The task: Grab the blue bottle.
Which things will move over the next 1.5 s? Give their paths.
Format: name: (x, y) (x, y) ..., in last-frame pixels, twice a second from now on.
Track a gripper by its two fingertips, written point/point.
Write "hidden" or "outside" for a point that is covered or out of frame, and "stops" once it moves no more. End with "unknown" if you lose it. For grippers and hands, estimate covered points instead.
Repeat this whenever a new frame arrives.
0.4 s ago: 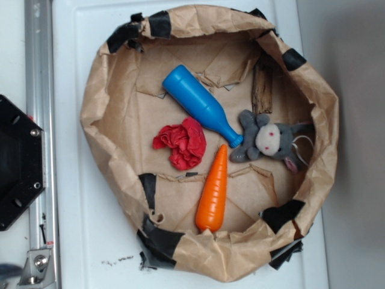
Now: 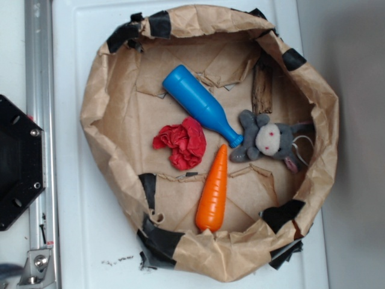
blue plastic bottle: (200, 104) (201, 104) (207, 106) (212, 107)
black robot gripper: outside (134, 96)/(105, 134) (176, 97)/(146, 128) (219, 98)/(187, 122)

